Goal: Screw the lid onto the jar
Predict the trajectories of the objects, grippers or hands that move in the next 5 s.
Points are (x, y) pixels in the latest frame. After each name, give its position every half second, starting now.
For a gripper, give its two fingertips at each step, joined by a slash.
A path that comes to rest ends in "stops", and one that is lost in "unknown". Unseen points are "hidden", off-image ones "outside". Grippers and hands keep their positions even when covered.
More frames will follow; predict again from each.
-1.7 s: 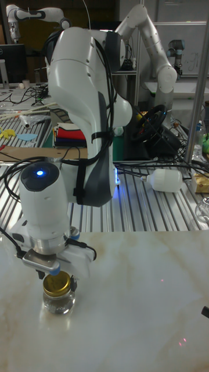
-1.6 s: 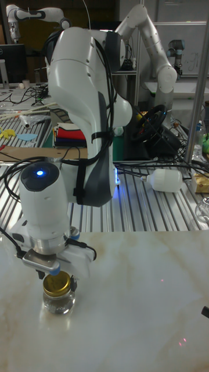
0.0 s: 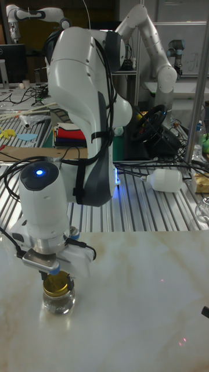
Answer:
robot gripper: (45, 279)/(70, 289) (46, 277)/(68, 291) (48, 276)/(66, 293) (50, 275)/(64, 295) (52, 273)/(62, 296) (55, 273)/(59, 297) (58, 273)/(57, 298) (59, 272)/(55, 299) (59, 270)/(57, 300) (58, 268)/(60, 299) (56, 268)/(64, 297)

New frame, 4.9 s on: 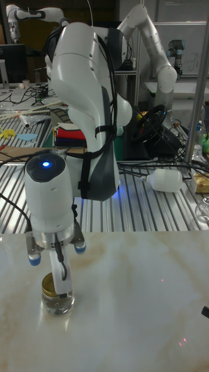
robot gripper: (56, 267)/(63, 297) (53, 268)/(67, 295) (50, 270)/(70, 293) (46, 271)/(74, 291) (43, 275)/(74, 291) (40, 279)/(73, 290) (36, 284)/(72, 288) (34, 287)/(71, 286) (37, 286)/(73, 284) stops

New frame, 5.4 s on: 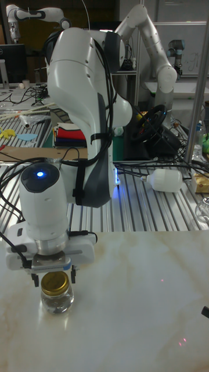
gold metal lid: (55, 283) (55, 283) (55, 283) (55, 283) (55, 283) (54, 283) (54, 283) (54, 283) (57, 280) (60, 277) (62, 276)
clear glass jar: (57, 296) (57, 296) (57, 296) (57, 296) (57, 296) (57, 296) (57, 296) (57, 295) (60, 293) (63, 290) (64, 289)
robot gripper: (37, 286)/(73, 283) (38, 286)/(72, 283) (39, 286)/(71, 283) (40, 285)/(70, 284) (41, 283)/(69, 286) (42, 280)/(68, 288) (44, 278)/(67, 290) (46, 275)/(66, 292) (50, 272)/(68, 290) (54, 268)/(69, 288) (57, 267)/(71, 287)

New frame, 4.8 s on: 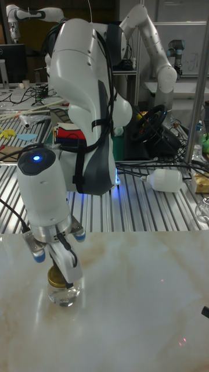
gold metal lid: (61, 276) (64, 276) (66, 277) (67, 277) stops
clear glass jar: (64, 289) (65, 289) (67, 289) (68, 290) (68, 290) stops
robot gripper: (56, 267)/(70, 287) (58, 268)/(73, 287) (60, 269)/(76, 287) (60, 269)/(77, 287) (61, 270)/(77, 288) (61, 270)/(78, 289) (61, 271)/(78, 290) (62, 268)/(82, 288) (63, 265)/(85, 286) (62, 262)/(88, 283) (60, 255)/(87, 273)

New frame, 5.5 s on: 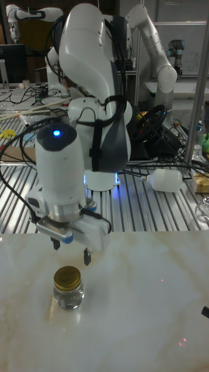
robot gripper: (57, 249)/(87, 264) (58, 233)/(91, 243) (57, 232)/(91, 239) (55, 232)/(91, 235) (54, 231)/(90, 231) (54, 231)/(90, 231) (54, 231)/(90, 231) (54, 231)/(90, 231) (58, 231)/(87, 231) (62, 231)/(83, 231) (66, 231)/(79, 231)

